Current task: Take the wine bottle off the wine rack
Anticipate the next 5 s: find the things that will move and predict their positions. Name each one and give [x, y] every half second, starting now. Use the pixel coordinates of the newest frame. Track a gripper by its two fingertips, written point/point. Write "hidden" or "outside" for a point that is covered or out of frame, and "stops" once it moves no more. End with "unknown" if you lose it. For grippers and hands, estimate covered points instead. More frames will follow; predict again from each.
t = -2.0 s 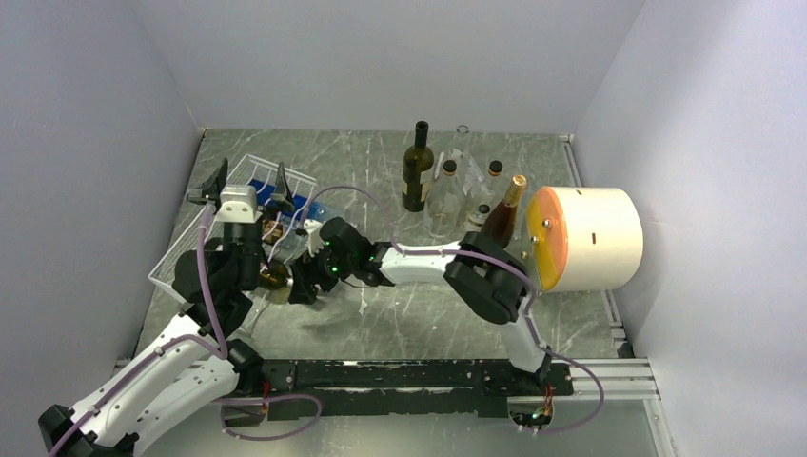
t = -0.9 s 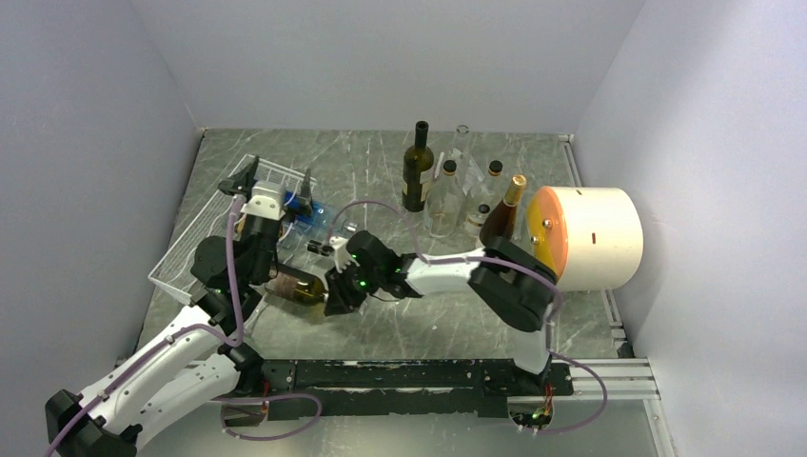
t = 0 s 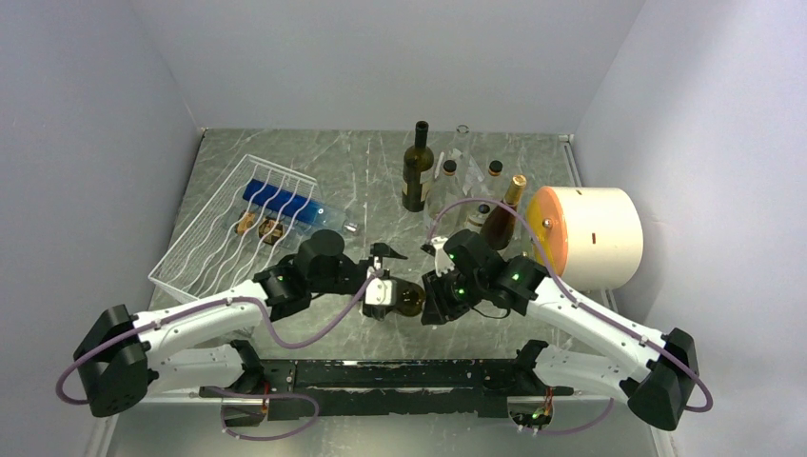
dark green wine bottle with brown label: [392, 295] [392, 295] [396, 279] [393, 270] [393, 258] [433, 228] [453, 227] stops
robot's left gripper: [407, 260]/[404, 302] [420, 281]/[413, 319] [412, 258]/[417, 290] [404, 240]/[416, 269] [398, 227]/[417, 262] [356, 181]/[389, 210] [311, 164]/[353, 184] [274, 159]/[320, 170] [229, 160]/[280, 160] [197, 169]/[247, 158] [206, 168]/[256, 159]
robot's right gripper: [424, 320]/[432, 315] [426, 312]/[434, 308] [417, 272]/[441, 263] [412, 237]/[432, 234] [408, 221]/[419, 219] [444, 191]/[456, 191] [453, 185]/[465, 185] [444, 179]/[476, 178] [352, 191]/[387, 174] [305, 262]/[330, 246] [301, 256]/[324, 240]

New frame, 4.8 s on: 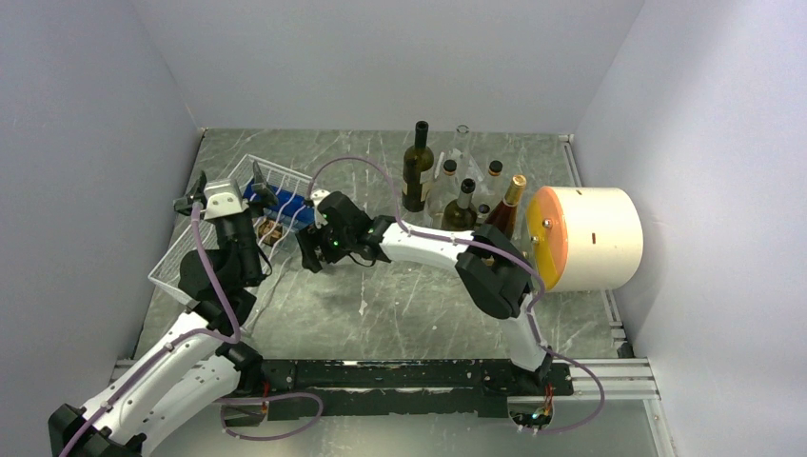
clear bottle with gold and black label: [275, 234] [293, 242] [311, 251] [347, 265] [361, 271] [375, 277] [387, 278] [396, 269] [403, 263] [401, 262] [436, 260]
robot's left gripper: [203, 169]/[253, 160] [209, 167]/[258, 159] [218, 163]/[268, 160] [297, 159]/[336, 186] [384, 223]/[389, 268] [404, 260]/[397, 300] [413, 276]/[407, 300] [413, 254]/[413, 283] [412, 247]/[418, 273] [410, 244]/[417, 269] [407, 217]/[418, 255]
robot's right gripper: [304, 265]/[327, 250] [301, 259]/[321, 243] [310, 264]/[316, 259] [366, 288]/[372, 281] [411, 300]/[418, 294] [420, 298]/[428, 292] [423, 295]/[431, 289] [419, 260]/[434, 256] [413, 244]/[436, 240] [410, 231]/[421, 228] [442, 229]/[454, 227]

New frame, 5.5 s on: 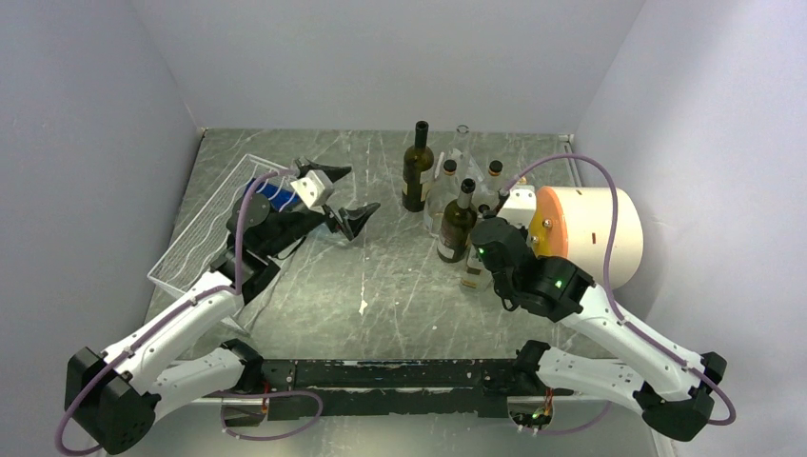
blue square glass bottle: [296, 208] [296, 208] [296, 208] [296, 208] [296, 208] [297, 209] [299, 211] [322, 224] [344, 248] [356, 264] [363, 264]
robot's left gripper: [351, 169]/[378, 202] [316, 155]/[352, 180] [255, 151]/[302, 158] [199, 162]/[248, 152] [194, 164]/[243, 151] [212, 160]/[261, 154] [218, 157]/[267, 153] [226, 155]/[274, 154] [286, 139]/[326, 162] [314, 219]/[337, 255] [355, 255]/[361, 295]
robot's right gripper: [487, 230]/[500, 231] [482, 229]/[506, 231] [458, 210]/[503, 205] [351, 235]/[385, 209] [315, 234]/[342, 208] [326, 232]/[346, 204] [319, 232]/[331, 214] [345, 253]/[359, 235] [353, 273]/[370, 259] [377, 279]/[394, 270] [376, 282]/[392, 273]

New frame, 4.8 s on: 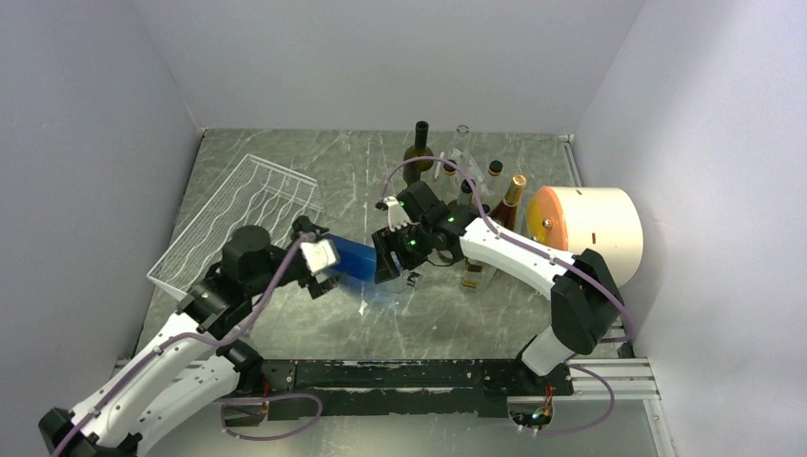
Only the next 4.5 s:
blue square glass bottle: [363, 264] [363, 264] [363, 263] [352, 253] [344, 252] [378, 227] [402, 206] stops
robot's left gripper: [329, 231]/[346, 270] [361, 257]/[365, 296] [364, 258]/[367, 284] [343, 244]/[356, 267] [340, 235]/[356, 256] [330, 214]/[358, 244] [315, 205]/[348, 232] [311, 203]/[345, 229] [308, 202]/[342, 227] [248, 162]/[291, 169]
robot's right gripper: [377, 280]/[394, 271] [375, 282]/[392, 273] [374, 280]/[391, 273] [359, 239]/[386, 227] [346, 238]/[371, 228] [366, 211]/[389, 202] [395, 188]/[418, 181] [391, 187]/[419, 179] [381, 174]/[417, 163] [438, 146]/[482, 137]

